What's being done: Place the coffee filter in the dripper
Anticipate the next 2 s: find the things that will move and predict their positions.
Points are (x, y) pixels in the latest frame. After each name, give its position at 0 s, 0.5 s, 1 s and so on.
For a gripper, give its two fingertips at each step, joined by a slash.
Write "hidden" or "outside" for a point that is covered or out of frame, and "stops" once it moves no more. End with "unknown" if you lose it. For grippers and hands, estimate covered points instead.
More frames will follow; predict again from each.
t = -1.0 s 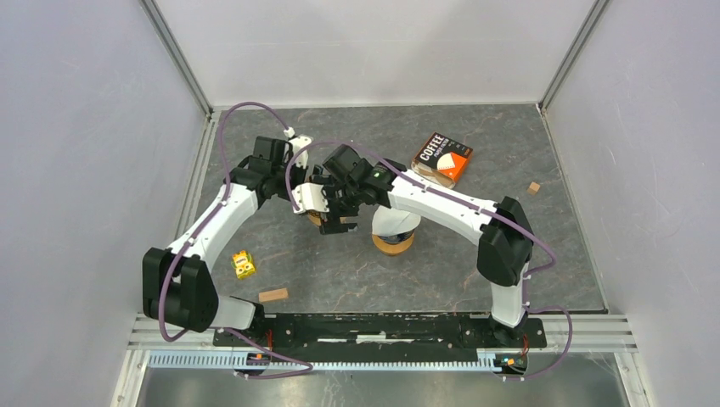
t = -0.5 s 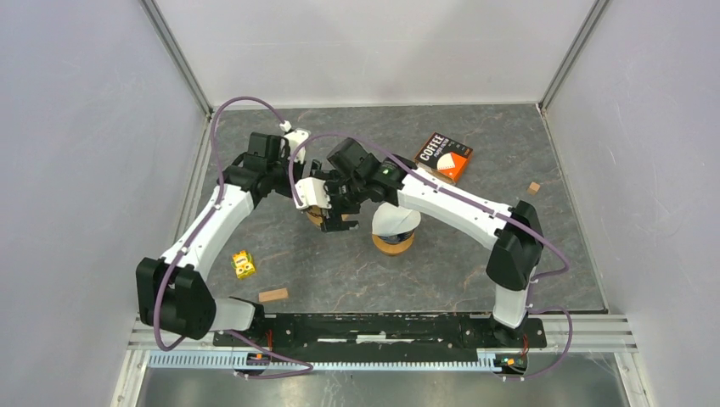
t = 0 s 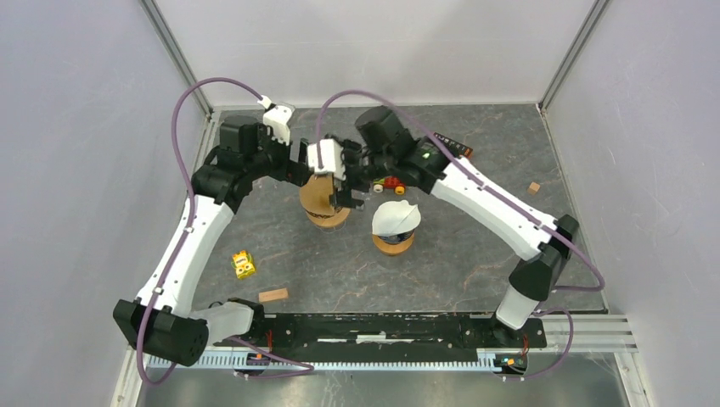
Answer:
robot's left gripper: (286, 155)/(315, 167) (292, 150)/(319, 163) (285, 138)/(315, 150) (258, 136)/(292, 145) (256, 139)/(291, 147)
robot's right gripper: (332, 203)/(329, 165) (379, 170)/(392, 132) (433, 159)/(459, 128) (447, 159)/(475, 129) (452, 155)/(482, 126)

